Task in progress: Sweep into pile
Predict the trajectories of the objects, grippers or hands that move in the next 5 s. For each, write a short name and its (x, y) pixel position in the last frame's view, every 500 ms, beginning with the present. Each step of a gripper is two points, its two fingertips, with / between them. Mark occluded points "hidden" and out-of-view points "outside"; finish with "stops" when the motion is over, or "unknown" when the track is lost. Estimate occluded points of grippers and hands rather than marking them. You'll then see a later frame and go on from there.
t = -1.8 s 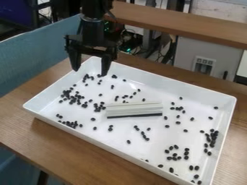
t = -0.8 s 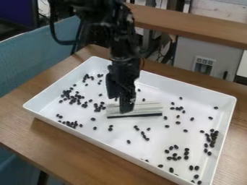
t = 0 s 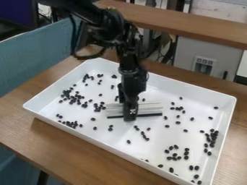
silver metal sweeper bar: (134, 110) (134, 108) (118, 95) (98, 96) (79, 96) (63, 97) (67, 98) (110, 113) (131, 111) (112, 86) (78, 80)
black beans: (134, 119) (134, 119) (134, 119) (134, 119) (134, 119) (134, 119) (135, 119) (148, 124) (157, 128) (161, 129) (161, 129)
black robot gripper: (124, 105)/(130, 121) (126, 108)/(131, 118) (110, 97)/(119, 104) (90, 98)/(99, 104) (69, 99)/(80, 105) (52, 99)/(64, 106) (56, 100)/(67, 108) (101, 116)/(112, 123) (123, 113)/(134, 120) (104, 90)/(116, 96) (68, 84)/(80, 89)

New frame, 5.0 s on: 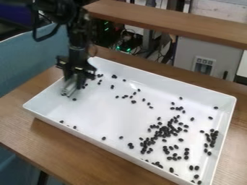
silver metal sweeper bar: (78, 80) (80, 82) (97, 85) (125, 98) (150, 112) (157, 110) (132, 87) (80, 89) (66, 97) (89, 111) (118, 127)
black beans: (161, 129) (161, 129) (162, 129) (165, 131) (169, 134) (174, 137) (175, 137) stops
black robot gripper: (68, 84)/(80, 89) (71, 85)/(82, 90) (89, 87)/(98, 93) (117, 101)/(127, 107) (142, 115)/(152, 123) (149, 113)/(160, 120) (121, 92)/(132, 98) (71, 93)/(82, 98) (56, 101)/(67, 107) (80, 115)/(91, 121) (110, 131)/(121, 138)

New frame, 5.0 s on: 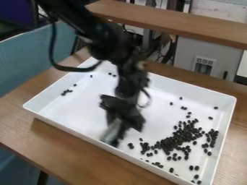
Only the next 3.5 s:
silver metal sweeper bar: (118, 127) (158, 141) (170, 147) (152, 128) (140, 116) stops
black beans: (177, 138) (183, 141) (187, 144) stops
black robot gripper: (110, 131)/(121, 138) (148, 146)/(161, 154) (160, 151)/(174, 158) (142, 132)/(155, 138) (130, 120)/(143, 126) (125, 121)/(140, 127) (111, 98)/(135, 107) (68, 82)/(94, 91)

